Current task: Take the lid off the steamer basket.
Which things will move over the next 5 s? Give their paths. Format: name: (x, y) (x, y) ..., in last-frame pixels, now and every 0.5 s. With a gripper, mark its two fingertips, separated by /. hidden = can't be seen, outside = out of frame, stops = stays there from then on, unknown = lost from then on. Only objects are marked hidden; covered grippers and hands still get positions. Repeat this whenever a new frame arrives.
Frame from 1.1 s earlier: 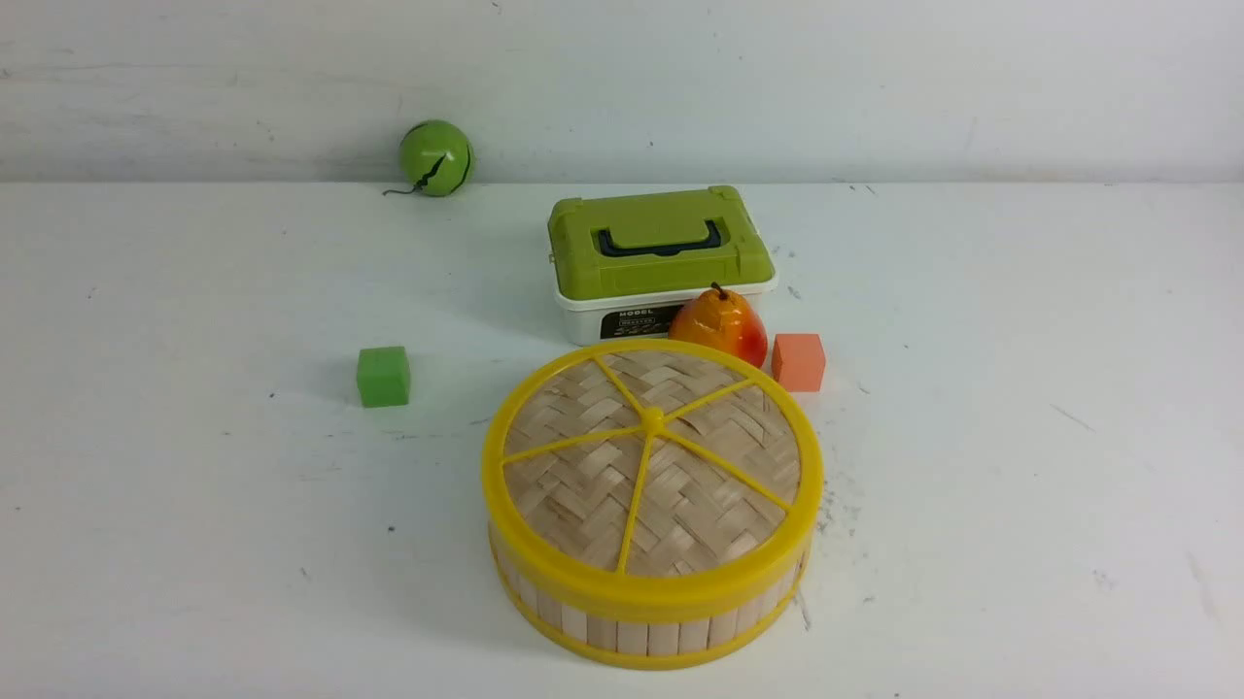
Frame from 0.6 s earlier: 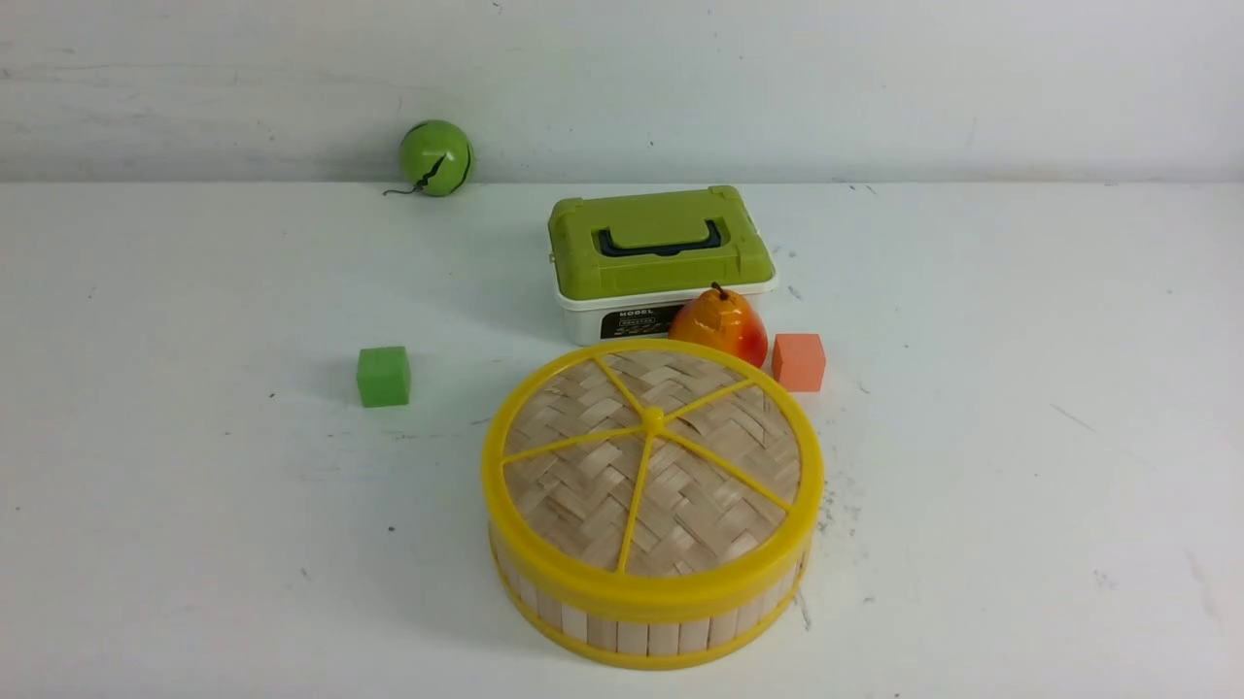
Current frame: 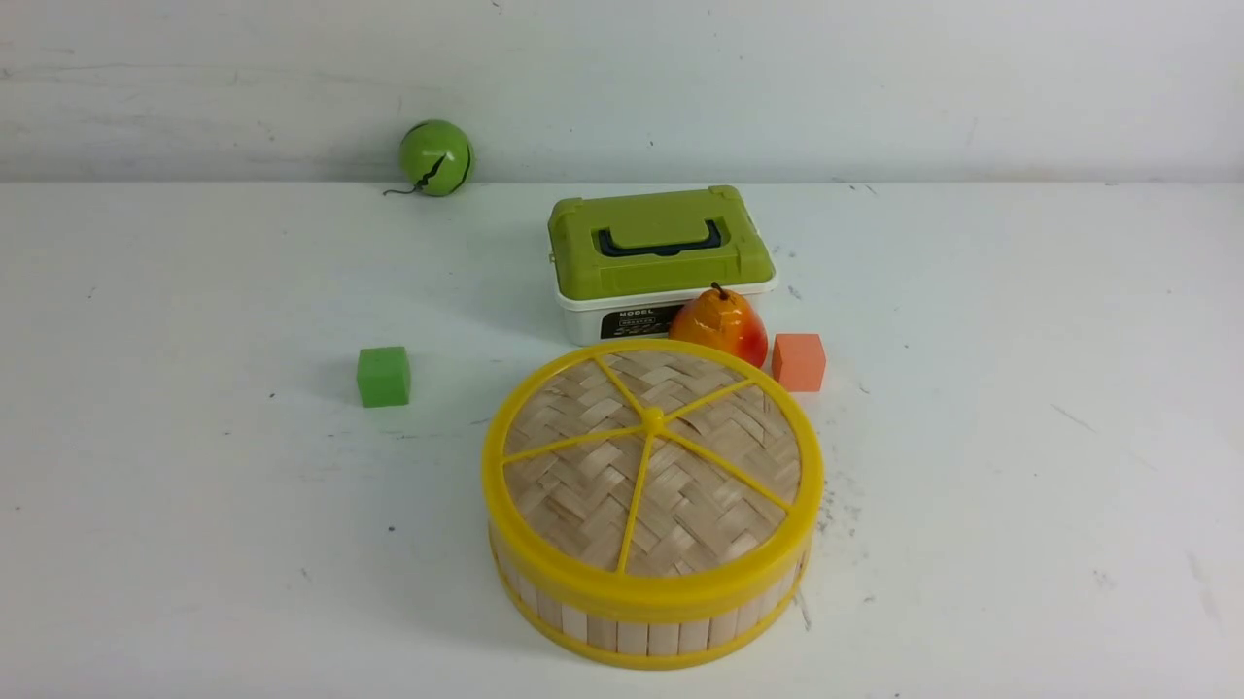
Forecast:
yellow-rimmed woven steamer lid: (653, 472) (653, 472) (653, 472) (653, 472) (653, 472) (653, 472) (653, 472) (656, 470) (781, 485) (950, 507) (1025, 520)
robot's right gripper: outside outside outside outside (1088, 369)/(1089, 368) (703, 379)/(738, 349) (638, 439)/(684, 402) (638, 422)/(652, 411) (787, 232)/(805, 220) (1052, 422)/(1071, 417) (1007, 474)/(1037, 466)

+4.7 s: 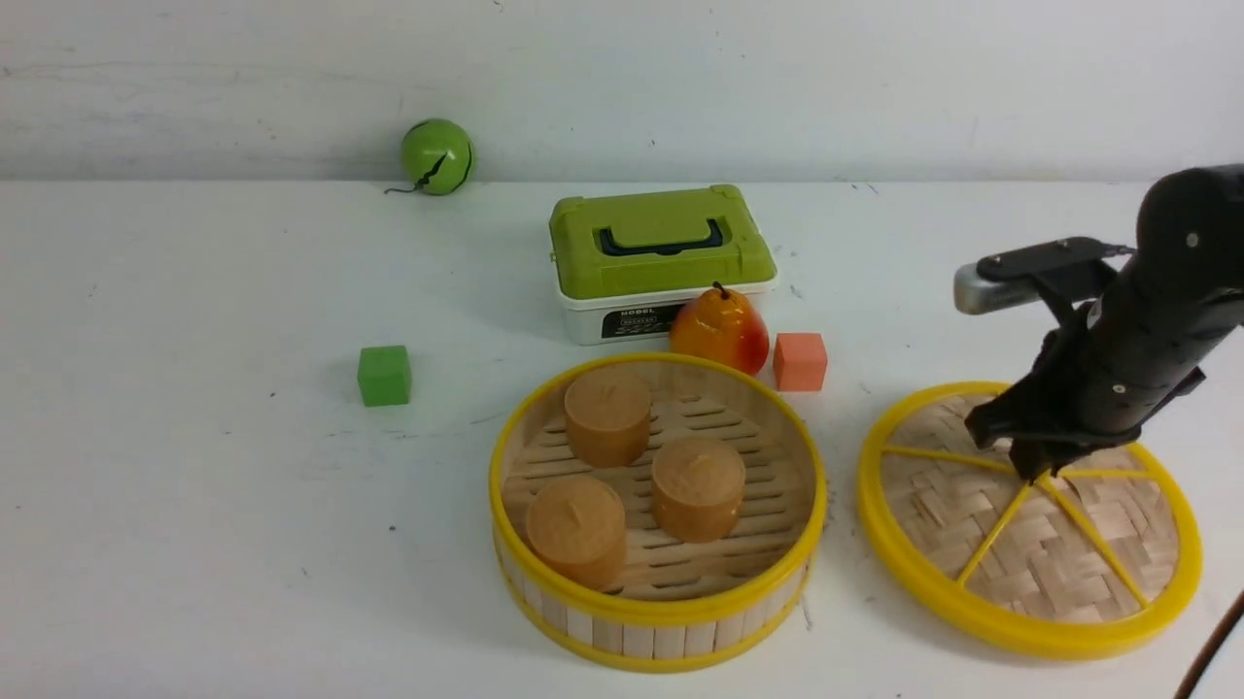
robot's right gripper: (1025, 461)/(1042, 456) (1008, 442)/(1059, 432) outside outside outside outside outside stops

